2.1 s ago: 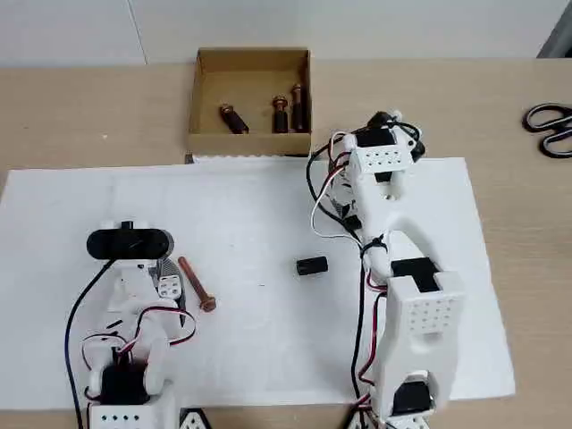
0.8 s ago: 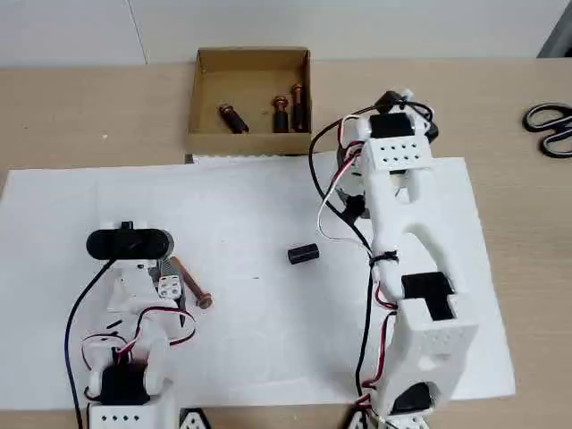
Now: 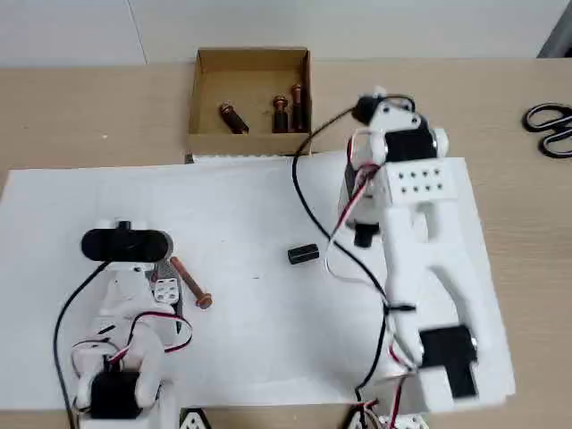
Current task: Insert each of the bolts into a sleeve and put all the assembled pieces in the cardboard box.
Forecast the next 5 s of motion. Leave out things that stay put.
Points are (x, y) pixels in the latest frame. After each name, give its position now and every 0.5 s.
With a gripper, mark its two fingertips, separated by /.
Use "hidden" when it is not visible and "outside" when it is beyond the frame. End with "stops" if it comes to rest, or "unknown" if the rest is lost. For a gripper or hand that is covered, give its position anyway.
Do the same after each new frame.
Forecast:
copper bolt: hidden hidden hidden (139, 266) (139, 266) (139, 266) (138, 267) (138, 266) (147, 261) (161, 236) (175, 210)
black sleeve: (365, 231) hidden hidden hidden hidden hidden hidden hidden hidden hidden (409, 268)
left gripper: (156, 258)/(164, 260) (148, 261)/(153, 266) (139, 264)/(142, 271) (130, 266)/(131, 277) (118, 254)/(117, 275) (132, 252)/(127, 276) (139, 256)/(134, 281) (140, 262)/(139, 274) (150, 256)/(150, 267) (161, 231)/(164, 242) (172, 206)/(179, 214)
right gripper: (354, 224)/(376, 229) (386, 248)/(406, 255) (418, 272)/(436, 281) (450, 296)/(467, 307) (452, 293)/(469, 304) (453, 291)/(470, 302) (453, 290)/(470, 300) (454, 289)/(471, 299) (454, 288)/(471, 298) (426, 276)/(447, 282) (395, 267)/(419, 269)

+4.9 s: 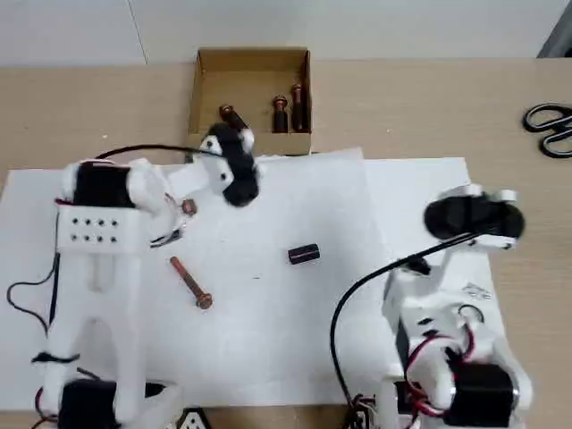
copper bolt: (172, 216) (189, 185) (159, 216) (171, 240) (214, 244) (232, 248) (242, 249) (258, 270) (265, 280) (269, 285) (292, 277)
black sleeve: (417, 267) (376, 273) hidden hidden (271, 280) (270, 281) (271, 282) (272, 287) (270, 287) (270, 288) hidden
left gripper: (170, 212)/(175, 222) (182, 181)/(195, 183) (150, 206)/(169, 207) (156, 232)/(173, 225) (201, 235)/(219, 229) (218, 236)/(235, 231) (226, 237)/(245, 232) (242, 257)/(262, 254) (250, 268)/(270, 269) (241, 265)/(272, 281) (208, 253)/(232, 264)
right gripper: (404, 267)/(427, 269) (361, 268)/(386, 267) (349, 291)/(370, 282) (310, 282)/(330, 271) (256, 280)/(277, 269) (254, 282)/(277, 267) (255, 283)/(278, 266) (257, 284)/(279, 266) (257, 284)/(278, 265) (256, 284)/(278, 265) (274, 269)/(297, 256)

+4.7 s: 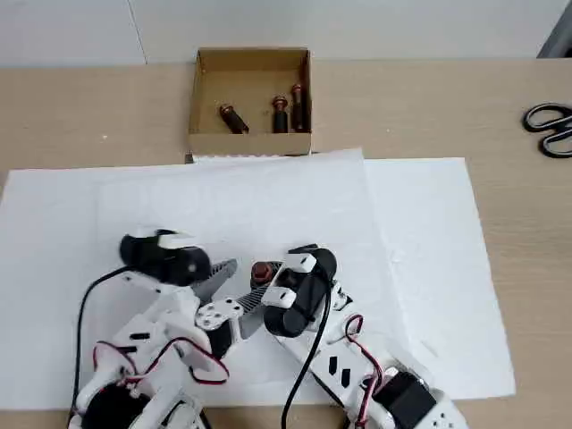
copper bolt: (271, 289) (306, 269) (325, 250) hidden hidden hidden (272, 90) (264, 88) (258, 85) stops
black sleeve: (271, 290) hidden (328, 248) hidden hidden hidden (269, 99) (261, 97) (256, 94) stops
bolt with black sleeve: (280, 117) (280, 117) (280, 117) (280, 117) (280, 117) (280, 117) (262, 119) (252, 121) stops
left gripper: (235, 262)/(273, 286) (190, 248)/(206, 250) (176, 248)/(185, 249) stops
right gripper: (256, 283)/(279, 265) (286, 260)/(309, 249) (307, 239)/(332, 228) (301, 196)/(324, 187) (290, 106)/(310, 99) (276, 69)/(295, 64) (276, 67)/(323, 54) (274, 79)/(328, 64) (262, 103)/(302, 89) (256, 124)/(292, 107) (284, 218)/(284, 181)

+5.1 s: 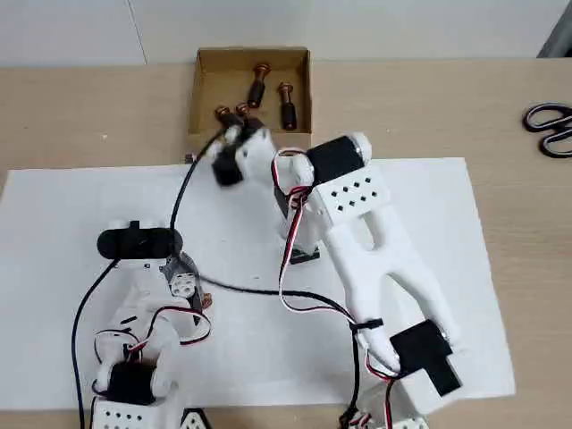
left gripper: (174, 250)/(183, 252) (159, 253)/(168, 255) (141, 252)/(150, 254) (141, 252)/(150, 254) (141, 252)/(150, 254) (140, 252)/(149, 253) (134, 250)/(143, 251) (128, 247)/(138, 249) (126, 248)/(138, 249) (141, 260)/(163, 257) (156, 272)/(188, 264)
right gripper: (291, 240)/(282, 199) (298, 254)/(285, 209) (303, 262)/(290, 218) (304, 263)/(291, 226) (304, 263)/(296, 238) (310, 256)/(308, 240) (347, 244)/(351, 231) (384, 233)/(394, 221) (413, 227)/(429, 218) (414, 248)/(431, 239) (414, 268)/(434, 260)

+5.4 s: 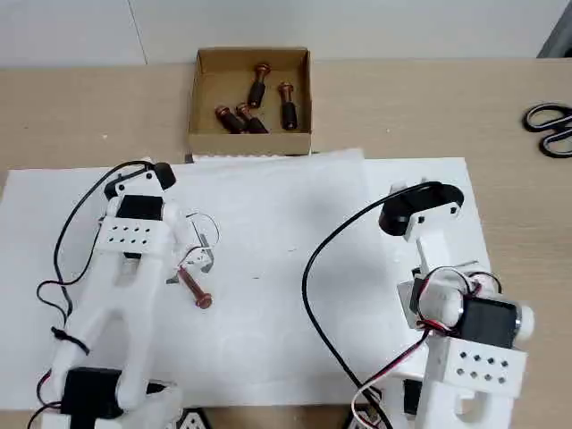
copper bolt: (191, 283) (191, 283) (191, 283) (188, 282) (170, 254) (160, 256) (155, 259) stops
left gripper: (168, 282)/(207, 270) (170, 289)/(209, 277) (172, 297)/(210, 283) (181, 288)/(194, 282) (165, 266)/(181, 244) (153, 265)/(170, 226) (137, 264)/(164, 213) (117, 267)/(162, 225) (110, 264)/(142, 248) (115, 259)/(129, 261) (128, 255)/(136, 268)

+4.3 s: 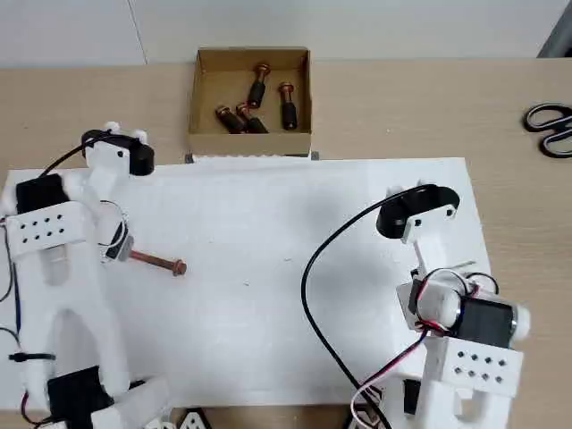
copper bolt: (157, 262) (157, 262) (157, 262) (157, 262) (161, 258) (164, 255) (170, 233) hidden (177, 145) (169, 158) (178, 199)
black sleeve: (420, 279) (420, 279) (419, 280) (419, 281) (419, 281) (419, 281) (419, 282) (419, 281) (393, 262) hidden (278, 250)
left gripper: (109, 260)/(126, 258) (123, 256)/(133, 265) (136, 253)/(141, 272) (150, 249)/(148, 279) (158, 248)/(157, 271) (165, 247)/(166, 264) (172, 227)/(173, 240) (176, 193)/(183, 204) (173, 156)/(187, 161) (160, 151)/(180, 150) (166, 195)/(185, 186)
right gripper: (413, 285)/(434, 278) (413, 286)/(434, 278) (412, 286)/(434, 278) (412, 287)/(433, 278) (412, 287)/(433, 278) (412, 287)/(433, 278) (412, 288)/(433, 279) (411, 288)/(432, 279) (382, 267)/(405, 258) (322, 240)/(344, 229) (273, 254)/(295, 240)

